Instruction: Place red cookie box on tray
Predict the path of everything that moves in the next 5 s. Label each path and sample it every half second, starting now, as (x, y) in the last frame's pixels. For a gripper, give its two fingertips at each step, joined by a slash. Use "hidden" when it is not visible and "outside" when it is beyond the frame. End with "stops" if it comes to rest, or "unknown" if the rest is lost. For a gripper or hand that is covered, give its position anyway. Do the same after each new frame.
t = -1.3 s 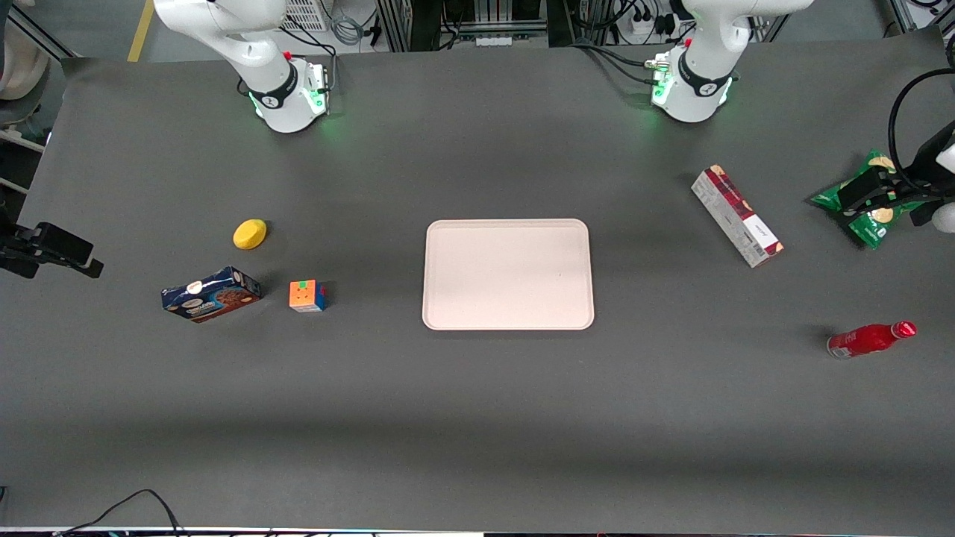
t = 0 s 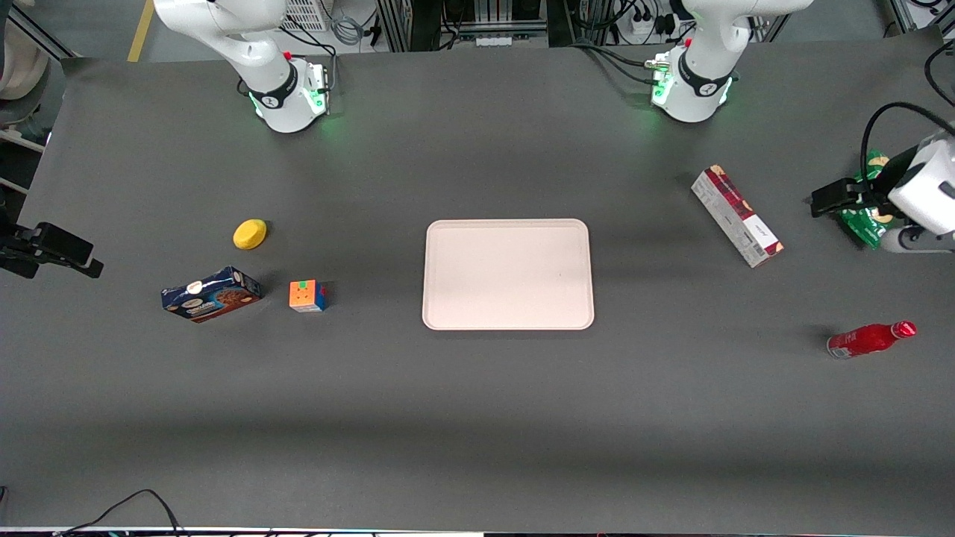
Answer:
red cookie box: (737, 216) (737, 216) (737, 216) (737, 216) (737, 216) (737, 216) (738, 215) (738, 218) (699, 240) (634, 255) (573, 256)
gripper: (815, 211)/(876, 210) (795, 222)/(844, 212) (764, 213)/(807, 199) (744, 214)/(782, 200) (735, 219)/(769, 204) (728, 222)/(758, 207) (735, 218)/(742, 214) (732, 221)/(737, 218) (714, 244)/(722, 243) (625, 258)/(633, 258) (563, 255)/(570, 256)

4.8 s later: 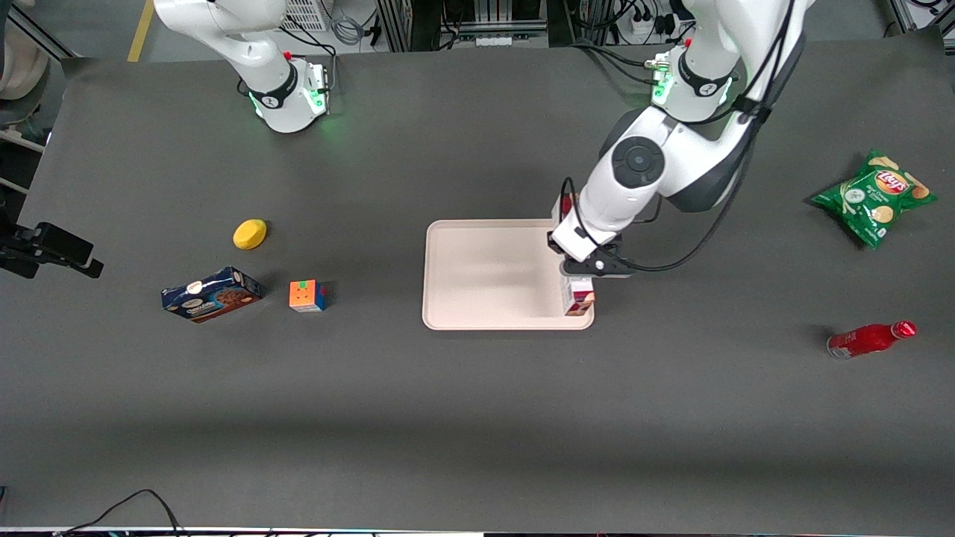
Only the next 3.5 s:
gripper: (568, 256)/(575, 256) (562, 256)/(569, 256) (561, 261)/(568, 261) (560, 269)/(574, 269) (549, 280)/(590, 279) (619, 303)/(667, 297) (760, 287)/(817, 276) (820, 230)/(883, 219)

